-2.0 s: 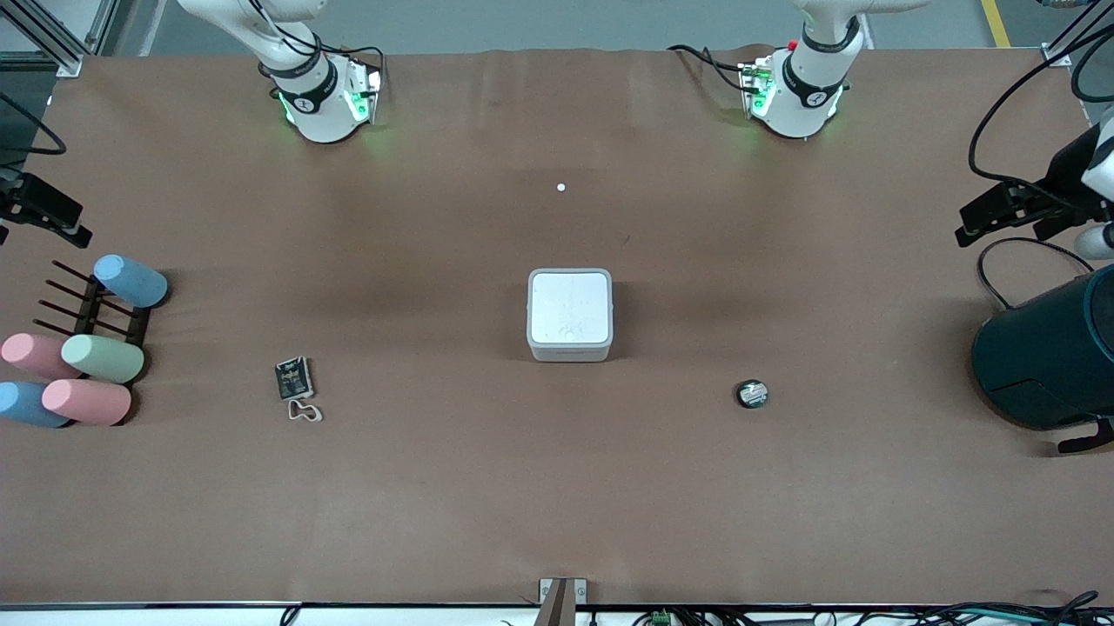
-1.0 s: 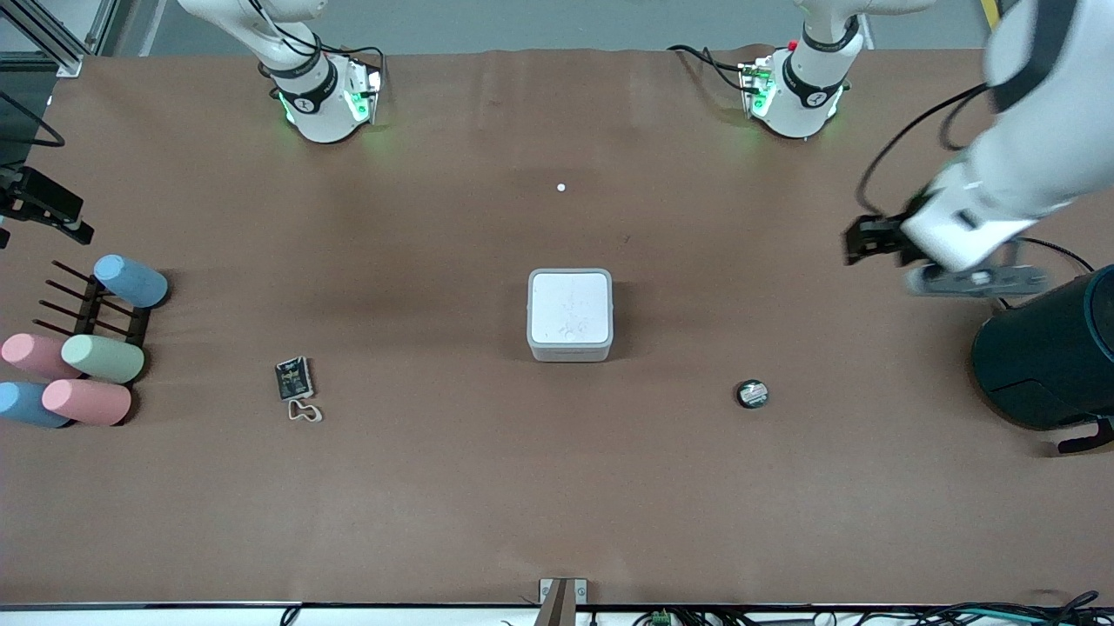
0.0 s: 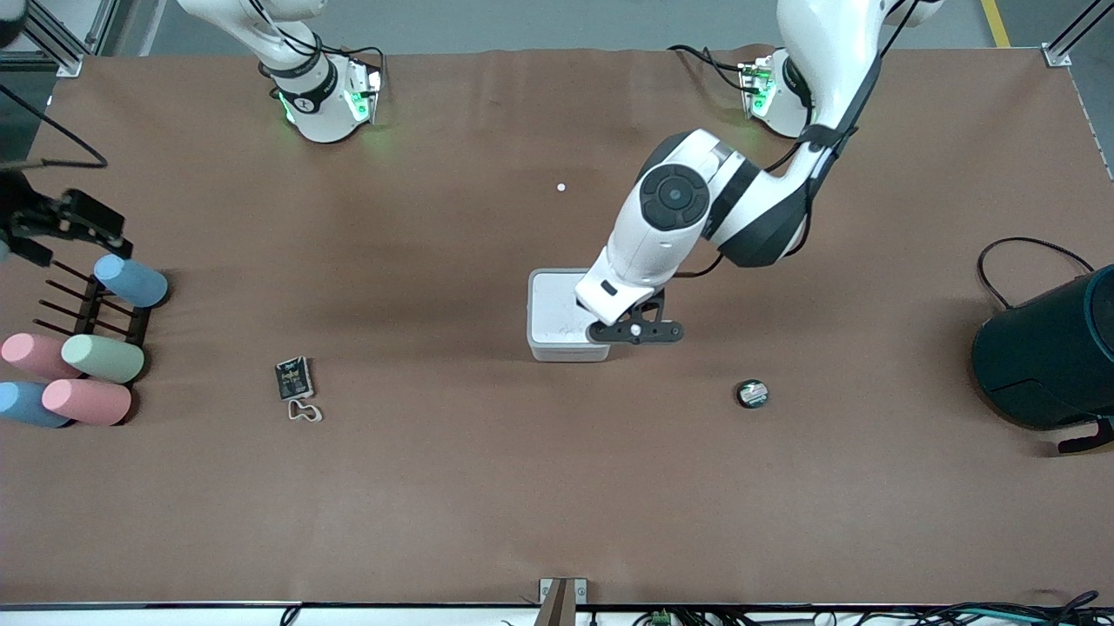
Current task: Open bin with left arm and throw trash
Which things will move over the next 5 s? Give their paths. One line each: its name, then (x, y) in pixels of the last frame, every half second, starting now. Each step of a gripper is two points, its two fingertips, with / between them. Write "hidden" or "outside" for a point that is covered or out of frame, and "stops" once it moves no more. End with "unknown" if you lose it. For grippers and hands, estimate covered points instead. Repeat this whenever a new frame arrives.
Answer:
robot's left gripper: (607, 316)/(607, 316) (570, 329)/(570, 329) (567, 330)/(568, 330) (574, 338)/(574, 338) (675, 370)/(681, 370) (723, 389)/(762, 390) (739, 386)/(786, 389) (735, 387)/(780, 391) (741, 395)/(769, 398) (744, 397)/(771, 400) (757, 397)/(788, 400)
robot's right gripper: (55, 261)/(129, 254) (130, 317)/(197, 306) (196, 356)/(256, 338) (232, 401)/(278, 361) (260, 420)/(295, 376) (260, 435)/(294, 395) (273, 442)/(305, 403) (282, 449)/(312, 409) (291, 437)/(317, 398) (297, 429)/(313, 406) (304, 420)/(308, 414)

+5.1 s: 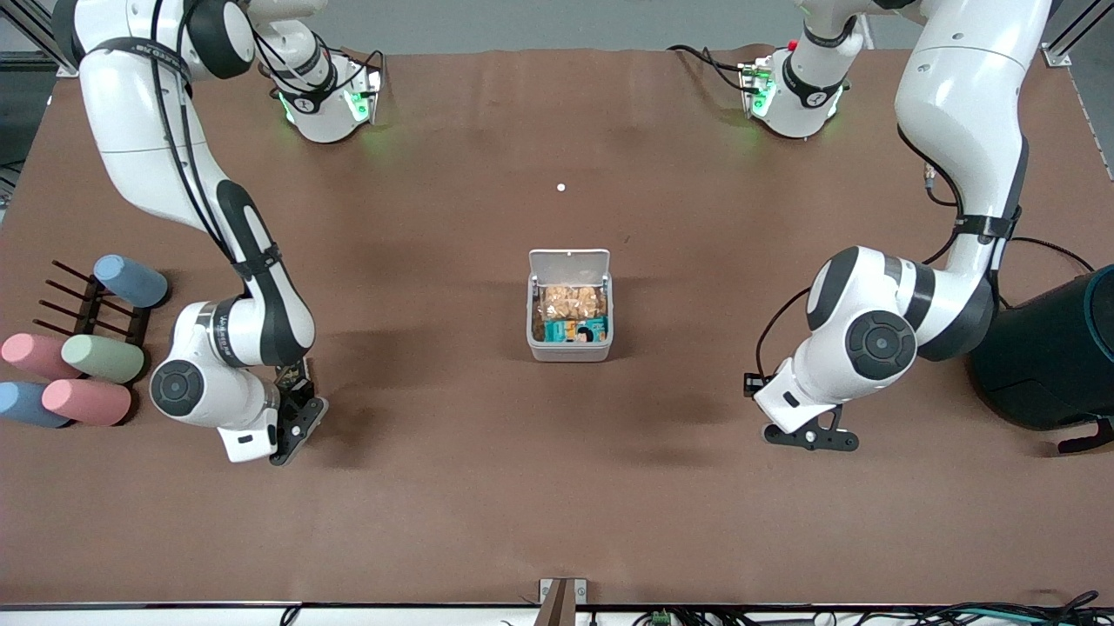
white looped band: hidden (357, 402) (417, 384) (491, 362) (533, 338) (548, 328) (559, 320) (570, 311) hidden hidden hidden
robot's left gripper: (756, 396)/(786, 399) (743, 393)/(774, 396) (742, 395)/(772, 399) (742, 397)/(773, 401) (743, 397)/(773, 401) (743, 398)/(773, 401) (743, 398)/(773, 401) (723, 386)/(753, 388) (621, 328)/(652, 325) (576, 314)/(605, 309) (562, 314)/(592, 308)
robot's right gripper: (305, 418)/(309, 413) (341, 404)/(344, 399) (413, 383)/(416, 378) (491, 358)/(493, 354) (532, 333)/(535, 330) (555, 309)/(560, 306) (547, 313)/(569, 297) (486, 346)/(526, 319) (350, 383)/(394, 355) (284, 406)/(332, 379) (267, 411)/(312, 384)

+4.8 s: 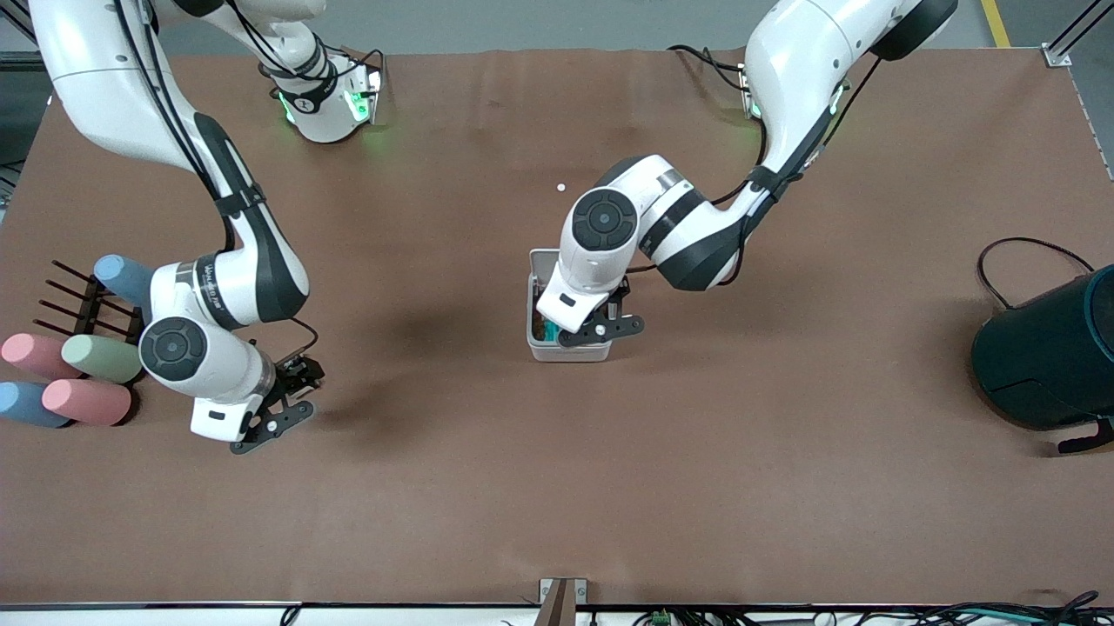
small black packet: hidden hidden hidden hidden (301, 367) (301, 367) (301, 367) (322, 359) (374, 346) (451, 325) (512, 309)
robot's left gripper: (564, 312)/(593, 306) (550, 320)/(598, 310) (627, 363)/(680, 354) (781, 374)/(841, 366) (877, 312)/(947, 307) (922, 286)/(993, 284) (935, 259)/(1006, 256) (941, 256)/(1013, 253) (960, 253)/(1034, 249) (967, 242)/(1041, 240) (969, 209)/(1045, 208)
robot's right gripper: (264, 411)/(311, 385) (267, 413)/(309, 383) (264, 410)/(303, 378) (274, 406)/(311, 375) (283, 400)/(311, 377) (287, 397)/(309, 378) (288, 396)/(309, 378) (313, 386)/(334, 370) (367, 375)/(385, 359) (448, 349)/(467, 336) (506, 337)/(526, 326)

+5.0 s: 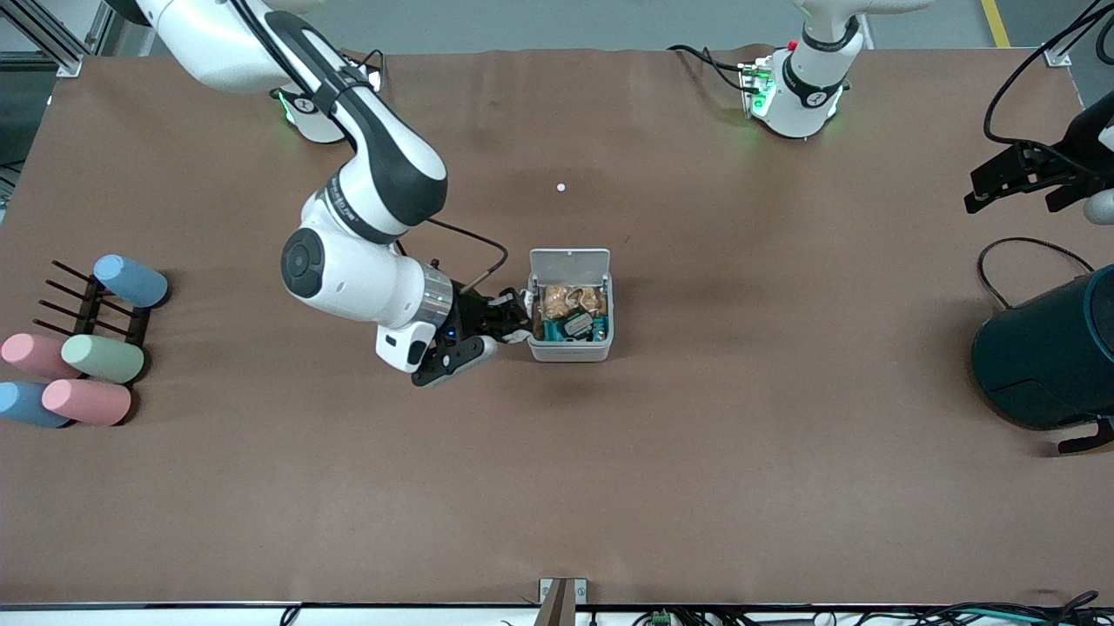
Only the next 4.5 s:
small black packet: (517, 308) (556, 298) (565, 299) (583, 318) stops
robot's left gripper: (969, 209)/(1044, 207) (970, 215)/(1046, 213) (955, 221)/(1032, 222) (957, 225)/(1032, 225) stops
robot's right gripper: (509, 337)/(530, 326) (543, 326)/(564, 314) (547, 323)/(569, 310) (535, 329)/(571, 308) (529, 333)/(566, 313) (463, 357)/(506, 336) (345, 379)/(392, 357) (203, 348)/(259, 334) (104, 311)/(167, 302) (32, 254)/(105, 248)

